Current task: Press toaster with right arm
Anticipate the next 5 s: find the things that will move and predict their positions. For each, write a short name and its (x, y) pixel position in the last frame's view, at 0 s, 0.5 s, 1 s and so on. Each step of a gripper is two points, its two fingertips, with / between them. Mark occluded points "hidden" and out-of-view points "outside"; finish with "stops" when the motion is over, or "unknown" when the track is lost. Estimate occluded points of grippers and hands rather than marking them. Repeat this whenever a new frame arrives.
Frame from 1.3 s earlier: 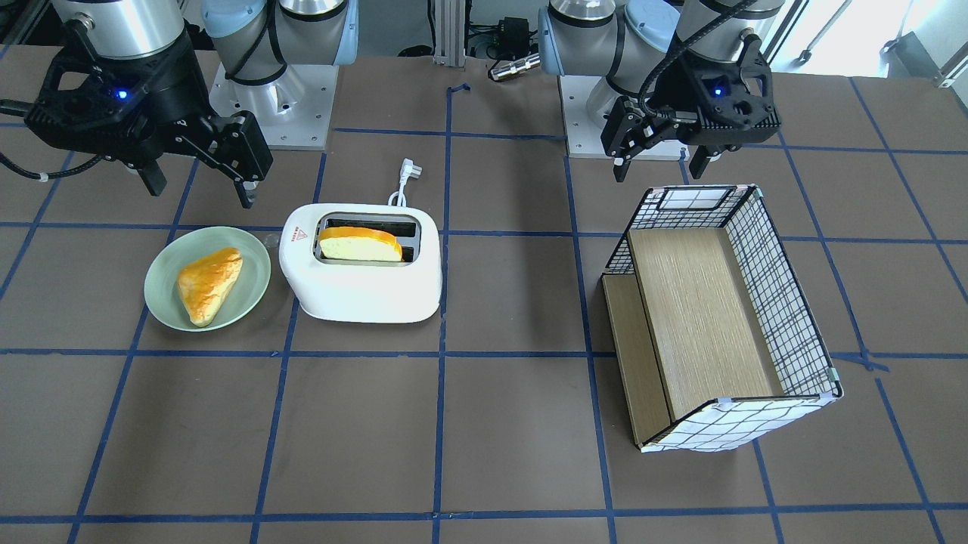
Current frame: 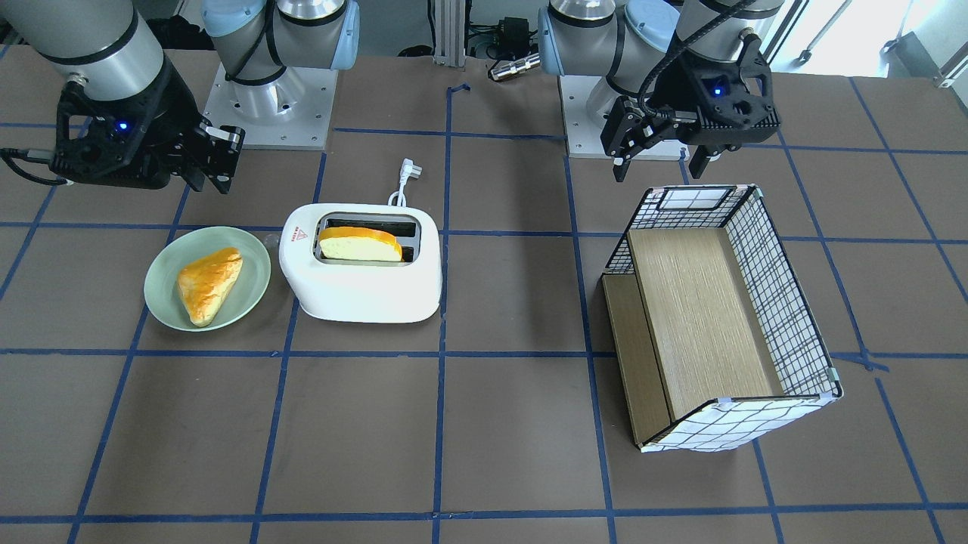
left gripper: (201, 187)/(224, 190) (229, 205)/(243, 209) (258, 222)/(262, 228) (273, 233)/(273, 239) (276, 236)/(276, 243) (278, 240)/(278, 247) (279, 245)/(279, 252) (281, 249)/(281, 257) (280, 249)/(280, 257) (255, 236)/(264, 243) (214, 213)/(238, 220)

